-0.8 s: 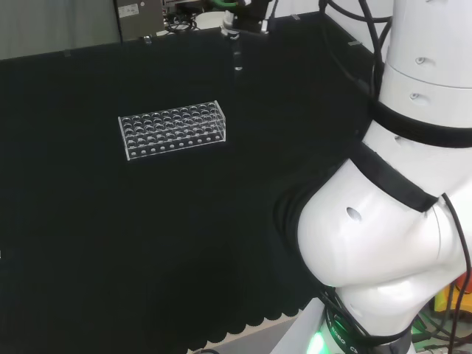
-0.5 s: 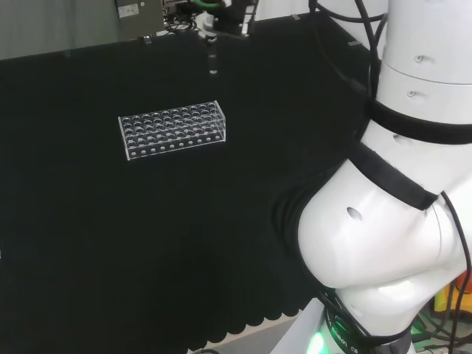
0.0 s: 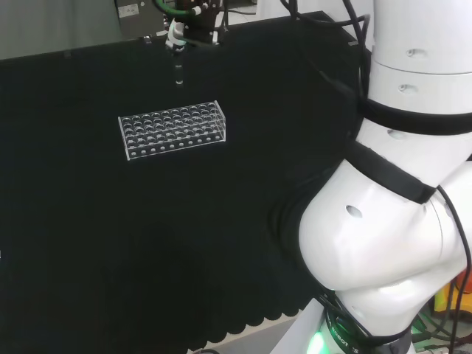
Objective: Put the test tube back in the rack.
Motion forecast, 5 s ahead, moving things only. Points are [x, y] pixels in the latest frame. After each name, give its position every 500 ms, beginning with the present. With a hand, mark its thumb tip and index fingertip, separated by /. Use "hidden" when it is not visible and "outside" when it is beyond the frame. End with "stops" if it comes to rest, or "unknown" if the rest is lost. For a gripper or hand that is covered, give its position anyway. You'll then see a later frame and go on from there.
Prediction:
clear glass test tube: [178, 57] [175, 66] [173, 76] [171, 84] [169, 86] [167, 88] [167, 92] [167, 96] [167, 99] [168, 105] [168, 114]
five-fingered robot hand: [176, 54]/[185, 47] [173, 63]/[183, 56] [170, 72]/[180, 66] [169, 81]/[178, 74] [167, 83]/[177, 75] [165, 85]/[175, 77] [165, 88]/[175, 81] [164, 91]/[174, 84] [165, 94]/[175, 87] [165, 100]/[175, 93] [166, 109]/[176, 102]

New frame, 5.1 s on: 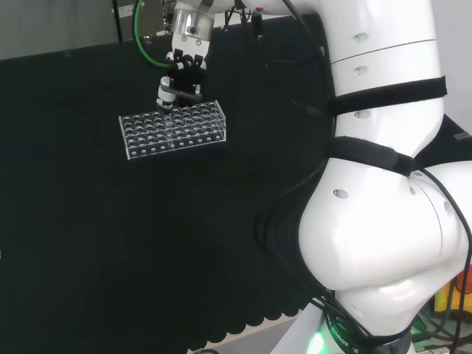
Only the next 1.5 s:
five-fingered robot hand: [166, 112]/[176, 104] [164, 114]/[176, 105] [162, 103]/[178, 98] [163, 82]/[181, 78]

